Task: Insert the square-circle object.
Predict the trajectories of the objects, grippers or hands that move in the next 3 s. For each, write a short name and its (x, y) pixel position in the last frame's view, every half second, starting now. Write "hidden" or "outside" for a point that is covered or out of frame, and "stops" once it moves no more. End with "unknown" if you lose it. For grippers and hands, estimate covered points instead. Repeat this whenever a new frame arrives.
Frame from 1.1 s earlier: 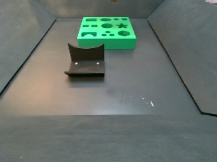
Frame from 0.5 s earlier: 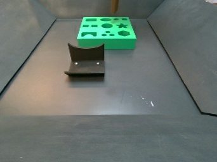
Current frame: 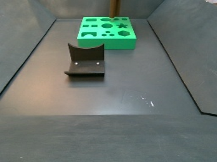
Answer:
brown two-pronged peg: (115, 7) (117, 8) (123, 8) (124, 8) (121, 8) (123, 8) (126, 9)

